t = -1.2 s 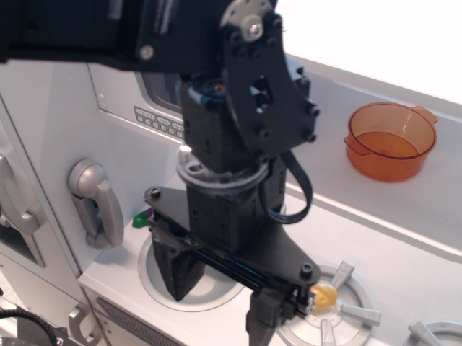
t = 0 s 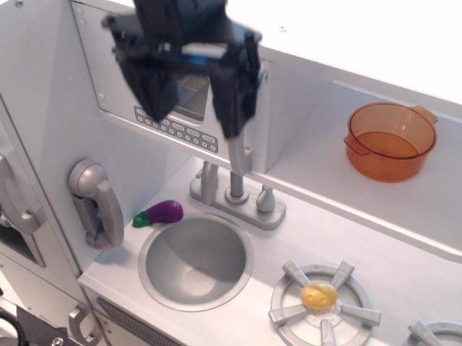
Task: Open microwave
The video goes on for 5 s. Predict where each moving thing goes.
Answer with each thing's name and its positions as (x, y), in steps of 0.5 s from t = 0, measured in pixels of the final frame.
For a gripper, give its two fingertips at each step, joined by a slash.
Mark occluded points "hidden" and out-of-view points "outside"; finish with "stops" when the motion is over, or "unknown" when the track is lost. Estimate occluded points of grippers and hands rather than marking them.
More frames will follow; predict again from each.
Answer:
white microwave door: (175, 92) (175, 92) (175, 92) (175, 92) (175, 93) (169, 101) (164, 106) (162, 107) (162, 107) (162, 107) (153, 114)
black robot gripper: (157, 121)/(231, 138) (168, 105)/(235, 121) (182, 94)/(244, 107) (206, 104)/(266, 118) (219, 108)/(254, 116) (201, 122)/(223, 129) (171, 166)/(212, 187) (220, 195)/(283, 227) (280, 178)/(354, 208) (270, 116)/(336, 133) (212, 102)/(266, 120)

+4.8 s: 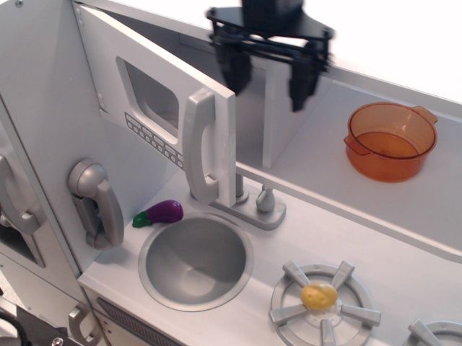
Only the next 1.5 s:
white microwave door: (162, 107) (134, 126) (83, 157) (51, 159)
black robot gripper: (236, 96)/(297, 111) (173, 116)/(221, 137) (102, 154)/(149, 182) (56, 149)/(97, 179)

